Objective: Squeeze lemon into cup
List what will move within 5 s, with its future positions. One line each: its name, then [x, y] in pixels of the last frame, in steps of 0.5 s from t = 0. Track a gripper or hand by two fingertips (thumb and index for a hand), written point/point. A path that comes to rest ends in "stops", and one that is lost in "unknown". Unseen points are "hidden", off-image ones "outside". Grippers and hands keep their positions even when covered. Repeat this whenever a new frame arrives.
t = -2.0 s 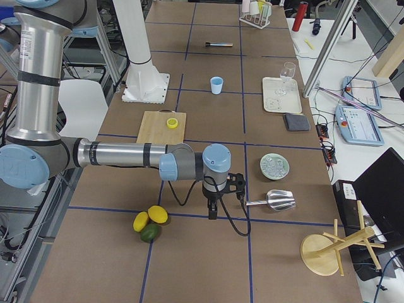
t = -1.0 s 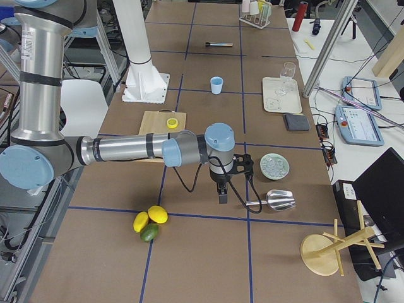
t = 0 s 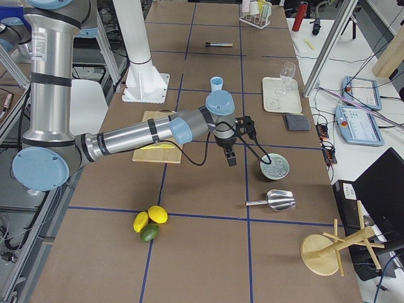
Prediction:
robot's right gripper: [226, 147]/[231, 166] [211, 116]/[214, 132] [192, 107]/[192, 120] [176, 110]/[175, 122] [173, 115]/[172, 127] [173, 117]/[171, 128] [173, 118]/[172, 129] [174, 119]/[172, 129] [174, 120]/[173, 129] [174, 120]/[173, 128] [174, 114]/[174, 122]

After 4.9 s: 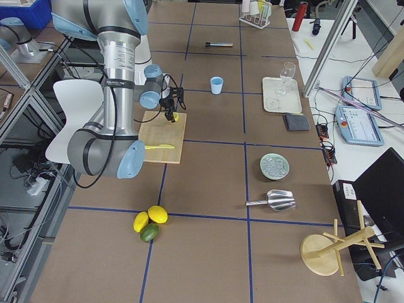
yellow lemon half: [174, 117] [176, 112] [185, 102] [195, 91] [205, 80] [211, 78] [215, 78] [217, 81] [217, 83] hidden hidden
robot's right gripper: [174, 115]/[173, 122] [177, 109]/[176, 117] [183, 100]/[182, 107] [196, 85]/[194, 92] [209, 75]/[208, 81] [217, 73]/[215, 79] [218, 77]/[216, 82] [218, 76]/[216, 83] [219, 71]/[217, 80] [232, 75]/[233, 85] [253, 101]/[260, 113]

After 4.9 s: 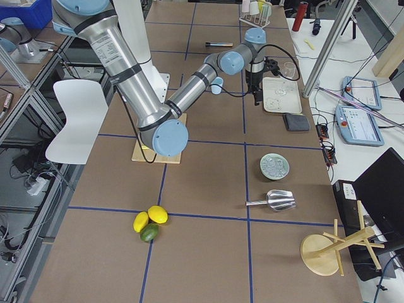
steel muddler with black tip: [219, 44] [219, 44] [219, 44] [219, 44] [219, 44] [219, 44] [219, 44] [221, 43] [230, 40] [239, 36] [235, 42]
robot's left gripper: outside outside/[235, 3] [236, 17]/[232, 22] [230, 32]/[229, 37] [225, 43]/[225, 48] [226, 46]/[226, 50] [226, 47]/[226, 50] [227, 47]/[227, 49] [245, 43]/[244, 44] [252, 33]/[250, 33] [242, 36]/[238, 37]
robot's right gripper: [251, 97]/[258, 109] [245, 148]/[251, 165] [224, 184]/[228, 204] [219, 189]/[223, 210] [217, 191]/[221, 212] [216, 192]/[220, 213] [217, 192]/[220, 213] [217, 192]/[220, 213] [216, 193]/[220, 214] [214, 195]/[217, 217] [212, 199]/[214, 221]

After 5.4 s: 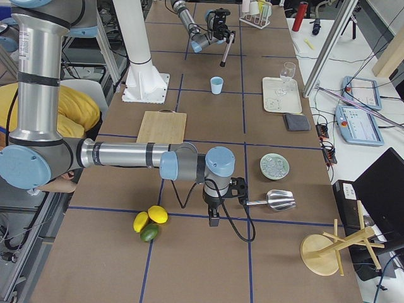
steel muddler with black tip: [227, 50] [226, 57] [224, 64] [221, 67] [218, 71] [221, 67] [226, 61] [231, 55] [236, 51] [240, 50] [236, 39]
hand on the right: [66, 176]/[73, 175] outside outside outside [73, 170]/[81, 172] [73, 170]/[81, 172] [72, 170]/[79, 172] [71, 170]/[78, 172] [69, 176]/[76, 179] [65, 185]/[73, 191] [72, 177]/[76, 183]
robot's left gripper: [232, 43]/[227, 44] [227, 50]/[223, 50] [227, 56]/[222, 57] [224, 59]/[220, 60] [221, 63]/[216, 64] [219, 66]/[215, 67] [222, 56]/[218, 57] [233, 44]/[228, 45] [243, 52]/[240, 54] [246, 52]/[244, 54] [245, 39]/[242, 42]
robot's right gripper: [210, 200]/[212, 222] [208, 202]/[210, 224] [208, 203]/[209, 225] stops

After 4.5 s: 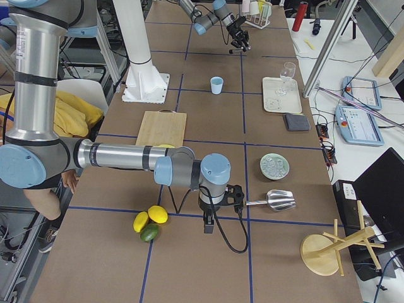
steel muddler with black tip: [240, 50] [236, 38] [230, 36] [222, 40] [222, 42] stops
hand on the right: [65, 185]/[73, 192] [73, 176]/[77, 183] [71, 174]/[77, 180] [64, 176]/[75, 181] outside outside outside [62, 133]/[61, 139] outside outside outside
robot's left gripper: [246, 51]/[244, 54] [244, 39]/[242, 42] [233, 38]/[232, 41] [229, 41]/[229, 44] [229, 43]/[229, 46] [229, 46]/[229, 49] [230, 38]/[228, 46] [238, 10]/[234, 17] outside outside outside

